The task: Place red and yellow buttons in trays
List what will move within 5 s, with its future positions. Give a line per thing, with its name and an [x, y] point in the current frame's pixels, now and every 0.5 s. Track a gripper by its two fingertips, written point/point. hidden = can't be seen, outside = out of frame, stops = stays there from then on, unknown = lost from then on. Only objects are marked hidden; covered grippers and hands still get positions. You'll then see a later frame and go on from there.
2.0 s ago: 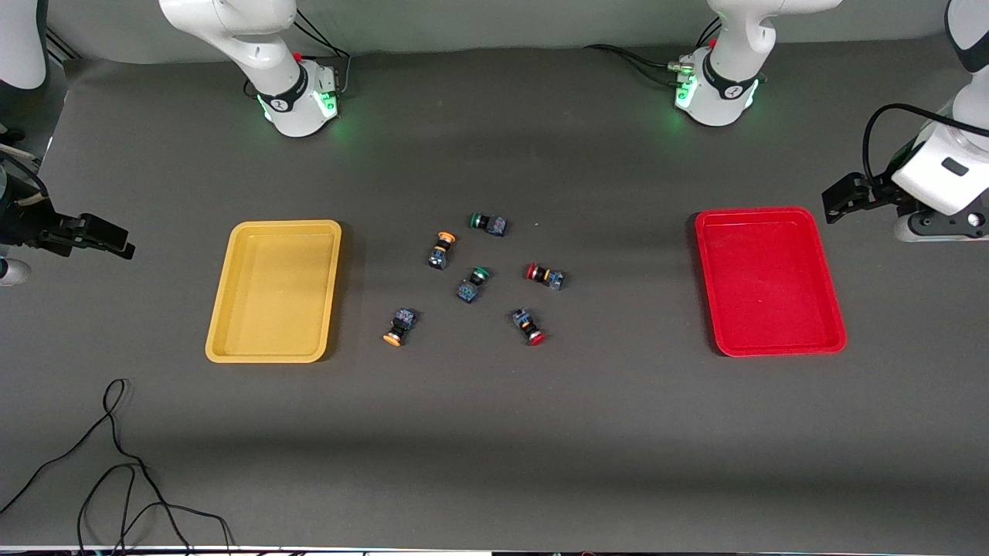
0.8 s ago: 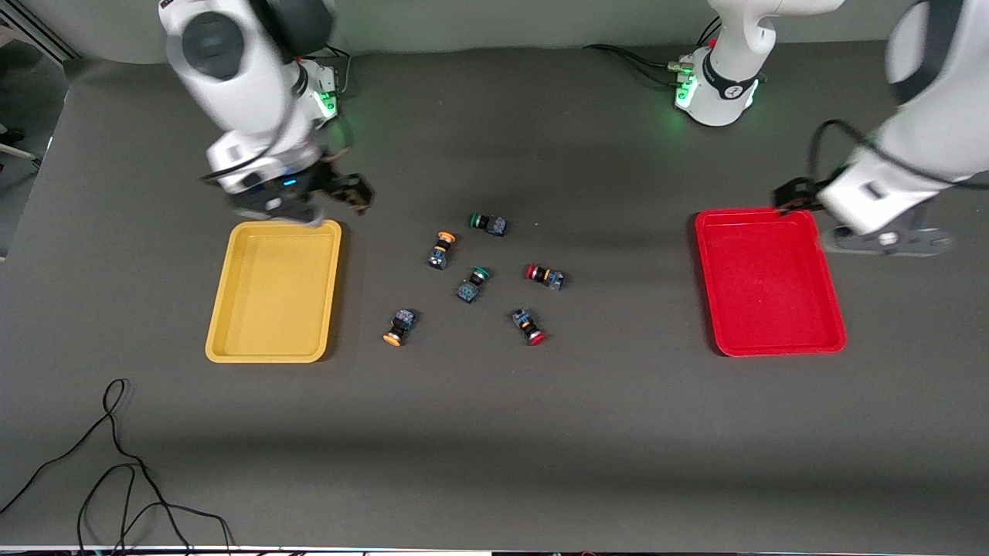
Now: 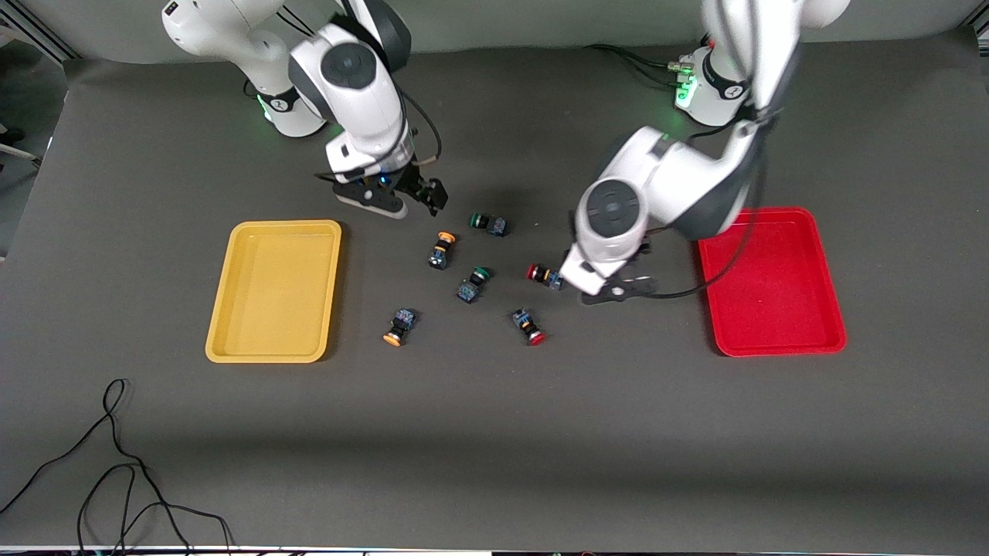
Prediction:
yellow push button: [442, 250] [442, 250] [442, 250] [441, 247] [398, 247] [304, 268] [230, 297] [253, 305] [255, 307] [255, 307] hidden
red push button: [546, 276] [546, 276] [546, 276] [546, 274] [584, 261] [666, 249] [734, 249] [749, 255] hidden hidden [753, 258]
robot's left gripper: [586, 265]/[631, 256] [549, 290]/[584, 270] [549, 289]/[577, 267] [543, 289]/[559, 274] [561, 276]/[573, 267] [691, 258]/[706, 252] [733, 248]/[748, 244] [746, 259]/[764, 255] [703, 260]/[747, 250] [590, 294]/[630, 271] [531, 338]/[560, 310]
robot's right gripper: [392, 200]/[433, 213] [411, 235]/[448, 247] [419, 248]/[449, 258] [430, 257]/[442, 261] [397, 241]/[412, 246] [259, 289]/[277, 289] [227, 305]/[242, 303] [246, 309]/[259, 308] [215, 319]/[253, 315] [210, 305]/[256, 306] [301, 302]/[348, 307]

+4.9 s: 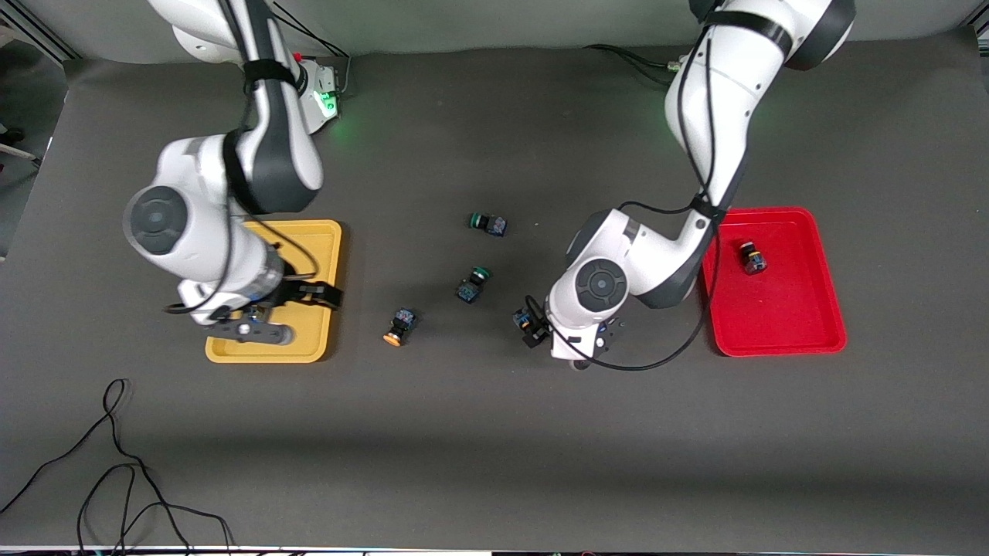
yellow push button: [400, 326] [400, 326] [400, 326] [402, 329] [403, 329] [403, 329] [403, 329] [401, 328] [382, 318] [339, 307] [292, 299]
red push button: [529, 326] [529, 326] [529, 326] [570, 316] [683, 302] [794, 289] [796, 294] stops
robot's left gripper: [535, 336]/[565, 308] [526, 340]/[551, 315] [529, 333]/[539, 323] [569, 323]/[580, 314] [707, 290]/[722, 285] [792, 299]/[808, 298] [794, 301]/[813, 300] [784, 284]/[833, 282] [784, 248]/[841, 246] [801, 224]/[863, 221] [821, 215]/[885, 214]
robot's right gripper: [287, 301]/[335, 306] [351, 317]/[394, 324] [373, 325]/[411, 334] [387, 324]/[414, 331] [388, 323]/[402, 327] [358, 302]/[367, 303] [378, 319]/[411, 329] [386, 326]/[411, 334] [385, 324]/[403, 330] [338, 297]/[360, 295] [271, 304]/[292, 302]

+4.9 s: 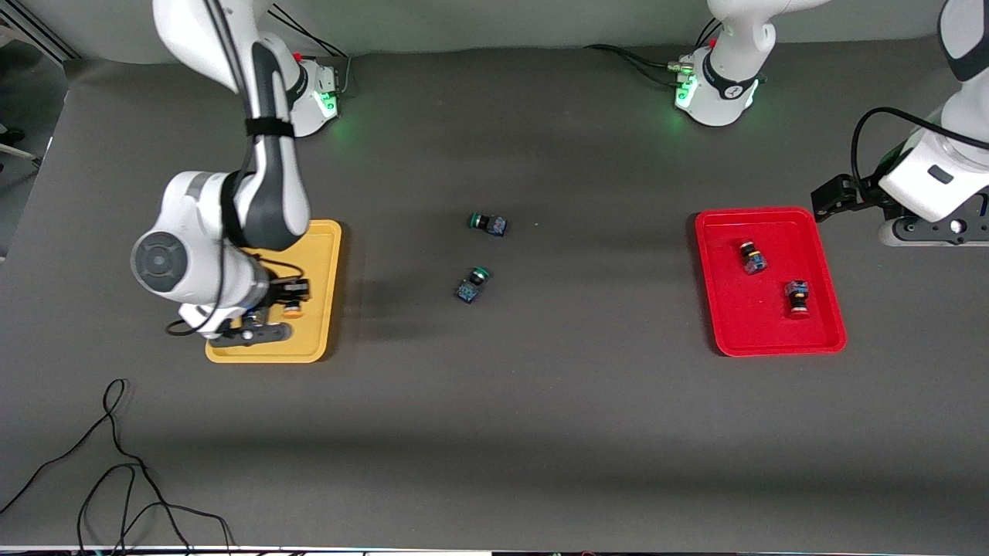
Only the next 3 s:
robot's right gripper: [282, 300]/[303, 298] [278, 303]/[297, 301] [264, 311]/[301, 308] [215, 307]/[261, 304] [184, 294]/[236, 296] [136, 275]/[189, 281] [100, 252]/[151, 258]

